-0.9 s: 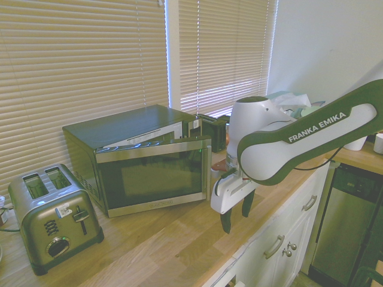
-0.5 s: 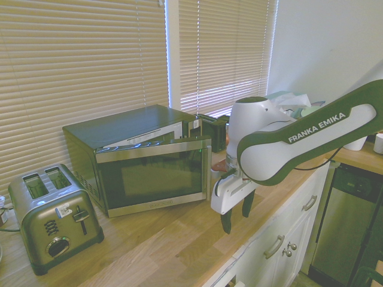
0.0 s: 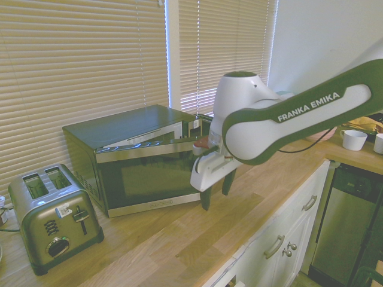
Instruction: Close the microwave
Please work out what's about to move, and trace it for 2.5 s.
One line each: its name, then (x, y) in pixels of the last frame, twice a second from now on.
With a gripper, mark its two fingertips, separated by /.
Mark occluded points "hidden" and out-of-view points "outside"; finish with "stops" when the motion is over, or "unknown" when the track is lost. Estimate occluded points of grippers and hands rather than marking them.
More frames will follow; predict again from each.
black and silver microwave door: (156, 176) (155, 176) (154, 173) (148, 168) (146, 166) (146, 166)
robot gripper: (206, 210)/(225, 194) (181, 182)/(202, 170) (174, 170)/(193, 160) (162, 154)/(183, 146) (154, 157)/(175, 149) (150, 162)/(169, 153)

